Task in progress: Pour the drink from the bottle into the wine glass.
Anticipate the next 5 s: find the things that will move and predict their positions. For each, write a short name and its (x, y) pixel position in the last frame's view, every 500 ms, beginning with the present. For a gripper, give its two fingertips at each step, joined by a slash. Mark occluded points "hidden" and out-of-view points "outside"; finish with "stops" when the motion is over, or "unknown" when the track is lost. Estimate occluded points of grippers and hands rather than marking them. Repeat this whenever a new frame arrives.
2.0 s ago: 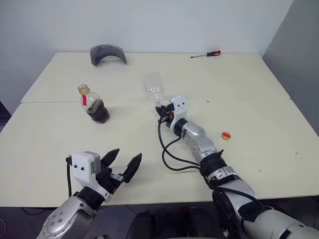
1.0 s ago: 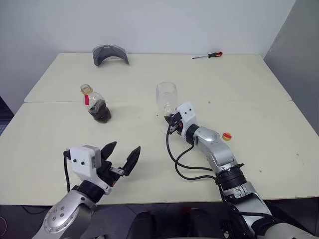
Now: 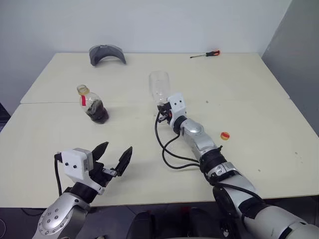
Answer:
left gripper: (109, 141)/(132, 146) (109, 143)/(132, 148) (110, 141)/(133, 146) (107, 136)/(131, 139) (89, 128)/(115, 128) (79, 123)/(106, 122) (77, 117)/(103, 116) (81, 110)/(107, 109) (82, 107)/(107, 106) (86, 99)/(110, 99) (90, 100)/(105, 98)
right gripper: (158, 106)/(162, 104) (156, 107)/(161, 105) (155, 111)/(163, 107) (158, 120)/(173, 111) (176, 135)/(188, 121) (179, 149)/(185, 128) (175, 141)/(183, 120) (173, 139)/(182, 117) (171, 137)/(181, 117) stops

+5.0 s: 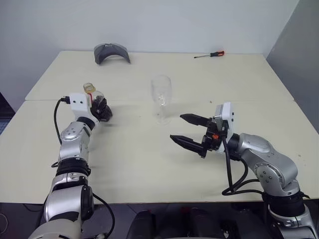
plastic cola bottle: (98, 103) (110, 83) (129, 64) (132, 64) (131, 64) (131, 63) (129, 61) (126, 58) (126, 57) (127, 56) (128, 53)
left gripper: (90, 100)/(105, 98) (103, 80)/(119, 82) (124, 60)/(137, 67) (127, 56)/(137, 68) (127, 55)/(133, 69) (127, 54)/(131, 70) (126, 53)/(129, 69) (123, 49)/(125, 65) (124, 49)/(125, 65) (126, 48)/(124, 64) (127, 44)/(124, 60)
right gripper: (170, 135)/(179, 116) (171, 121)/(182, 102) (176, 81)/(192, 68) (171, 76)/(188, 63) (171, 81)/(188, 67) (170, 85)/(186, 71) (169, 88)/(185, 73) (166, 90)/(181, 75) (166, 84)/(181, 70) stops

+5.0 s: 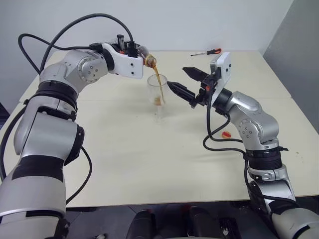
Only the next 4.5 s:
plastic cola bottle: (128, 53) (128, 53) (127, 51) (126, 49) (126, 49) (126, 49) (125, 48) (124, 56) (126, 50) (92, 86)
left gripper: (127, 44)/(124, 60) (128, 44)/(125, 60) (127, 42)/(123, 58) (126, 41)/(122, 57) (126, 41)/(122, 57) (126, 40)/(122, 56) (125, 40)/(121, 56) (118, 48)/(123, 64) (120, 46)/(134, 55) (84, 84)/(100, 83)
right gripper: (167, 82)/(182, 68) (167, 82)/(183, 68) (167, 82)/(182, 68) (167, 82)/(183, 68) (168, 82)/(183, 68) (168, 82)/(183, 68) (168, 82)/(183, 68) (168, 82)/(183, 68) (169, 82)/(185, 68) (173, 134)/(182, 113)

